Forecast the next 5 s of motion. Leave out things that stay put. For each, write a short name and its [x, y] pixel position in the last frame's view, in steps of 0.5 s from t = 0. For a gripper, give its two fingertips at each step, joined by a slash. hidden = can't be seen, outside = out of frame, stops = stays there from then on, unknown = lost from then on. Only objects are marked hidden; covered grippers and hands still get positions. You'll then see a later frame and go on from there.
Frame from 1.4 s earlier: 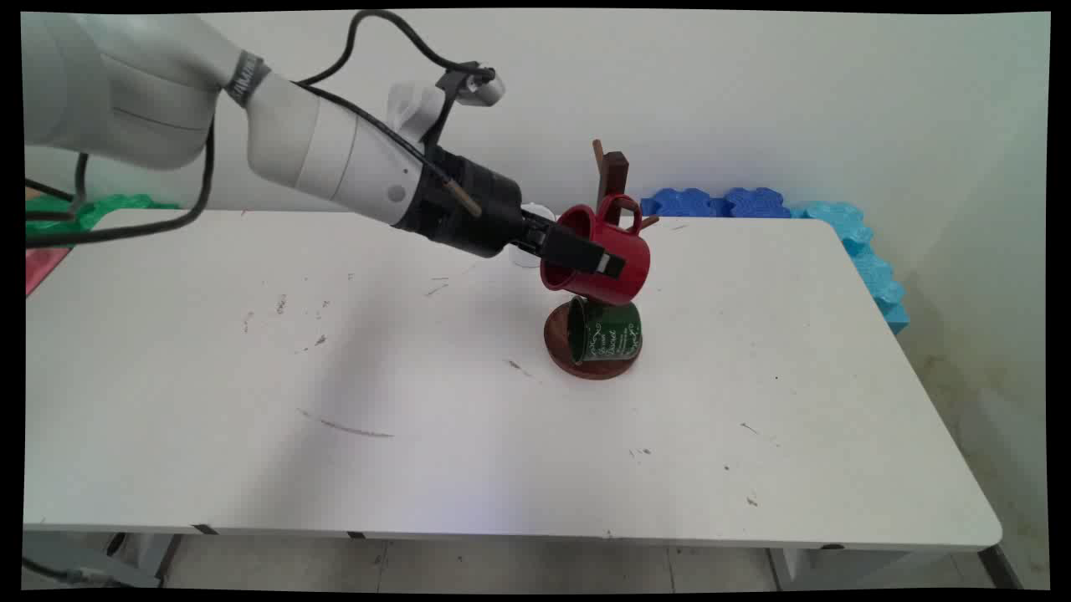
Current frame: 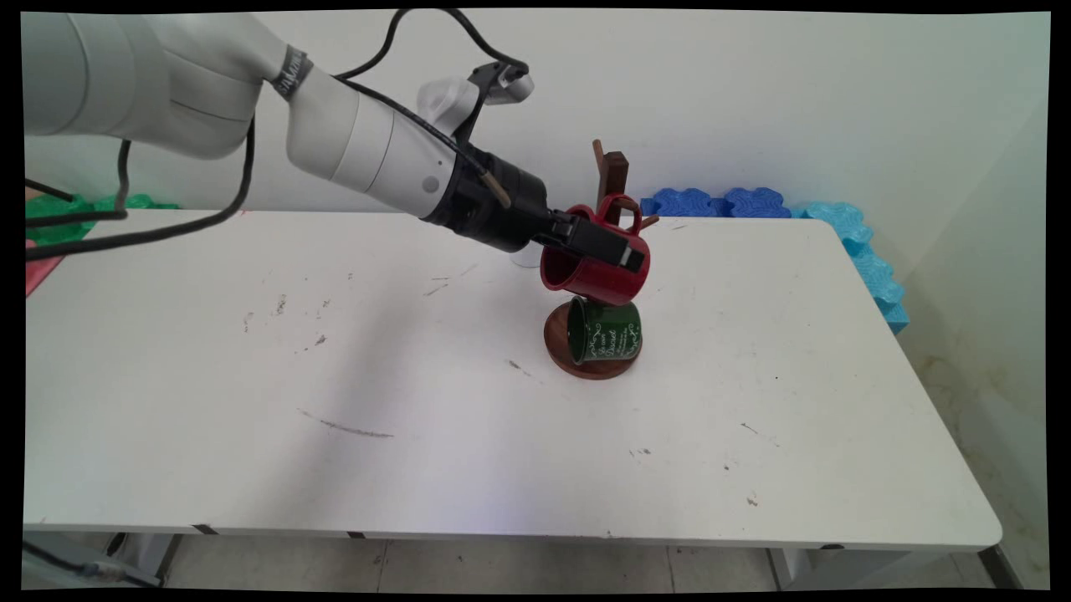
red mug: [597, 252] [597, 252] [597, 252] [595, 252] [593, 252] [595, 249] [601, 249] [609, 252] [618, 256] [609, 281] [571, 293]
robot gripper: [641, 263]/[624, 237] [641, 264]/[624, 239] [634, 270]/[618, 246] [619, 267]/[612, 257] [614, 266]/[610, 259] [615, 265]/[611, 258] [622, 266]/[617, 259] [630, 270]/[625, 263] [638, 274]/[633, 268] [626, 303]/[621, 295] [580, 318]/[577, 310]

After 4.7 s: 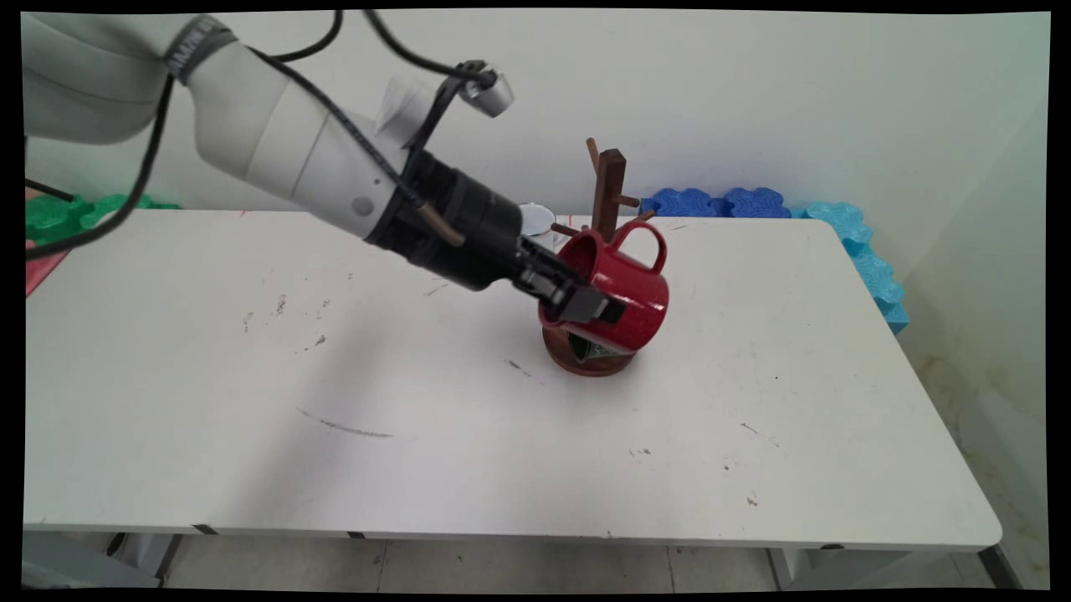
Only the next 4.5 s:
red mug: [606, 289] [554, 295] [502, 301] [452, 304] [427, 281] [422, 268] [423, 271] [425, 276] [430, 279] [428, 290]
robot gripper: [623, 313]/[618, 304] [559, 321]/[557, 312] [496, 329]/[496, 320] [435, 334]/[439, 326] [413, 309]/[417, 303] [412, 295]/[414, 289] [414, 297]/[416, 291] [417, 301]/[418, 294] [421, 306]/[425, 293] [420, 325]/[430, 288]

